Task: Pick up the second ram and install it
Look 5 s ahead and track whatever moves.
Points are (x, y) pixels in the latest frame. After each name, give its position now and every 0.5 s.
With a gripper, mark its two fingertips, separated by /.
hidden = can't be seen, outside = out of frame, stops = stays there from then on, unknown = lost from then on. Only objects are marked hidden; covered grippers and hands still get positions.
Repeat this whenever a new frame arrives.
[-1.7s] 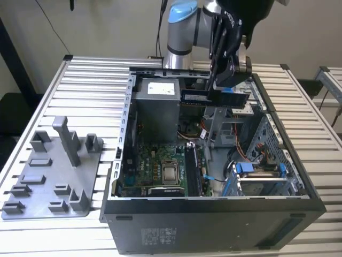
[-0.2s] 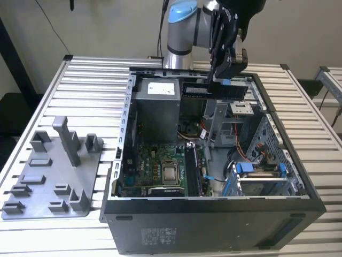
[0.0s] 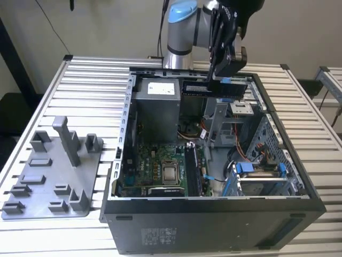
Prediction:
RAM stick: (214, 90) (214, 86) (213, 82) (212, 78) stops
black two-finger gripper: (214, 92)/(214, 89) (213, 87)/(213, 85) (212, 83)/(212, 80) (211, 79)/(211, 76) stops

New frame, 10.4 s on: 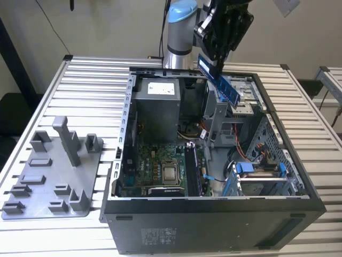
RAM stick: (218, 79) (218, 80) (218, 81) (217, 83) (216, 86) (215, 89) (214, 92) (212, 95) (211, 98) (209, 100) (208, 102)
black two-finger gripper: (214, 78)/(217, 77) (214, 79)/(217, 77) (214, 80)/(217, 78) (214, 81)/(218, 80) (214, 84)/(218, 83) (213, 86)/(216, 85) (211, 89)/(215, 88) (210, 92)/(214, 91) (209, 94)/(212, 93) (208, 96)/(211, 96) (206, 98)/(210, 98)

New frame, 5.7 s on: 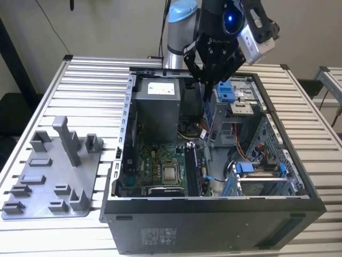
RAM stick: (206, 105) (206, 110) (205, 114) (205, 118) (204, 122) (204, 125) (204, 129) (203, 133) (202, 136) (201, 140) (201, 143)
black two-finger gripper: (205, 101)/(208, 101) (204, 105)/(208, 105) (204, 109)/(207, 109) (203, 113)/(207, 113) (203, 117)/(206, 117) (202, 120)/(206, 120) (201, 123)/(205, 123) (200, 127)/(204, 127) (200, 130)/(204, 130) (199, 134)/(203, 134) (198, 137)/(202, 137)

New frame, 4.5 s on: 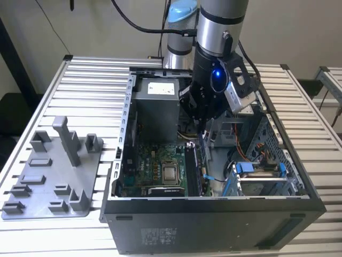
RAM stick: (201, 140) (201, 143) (199, 146) (198, 149) (198, 152) (197, 155) (196, 159) (195, 162) (195, 164) stops
black two-finger gripper: (199, 134)/(203, 134) (198, 137)/(202, 137) (197, 140)/(201, 140) (196, 143)/(200, 143) (196, 146)/(199, 146) (195, 150)/(199, 150) (194, 153)/(198, 153) (193, 156)/(197, 156) (193, 158)/(196, 158) (193, 159)/(196, 159) (193, 161)/(196, 161)

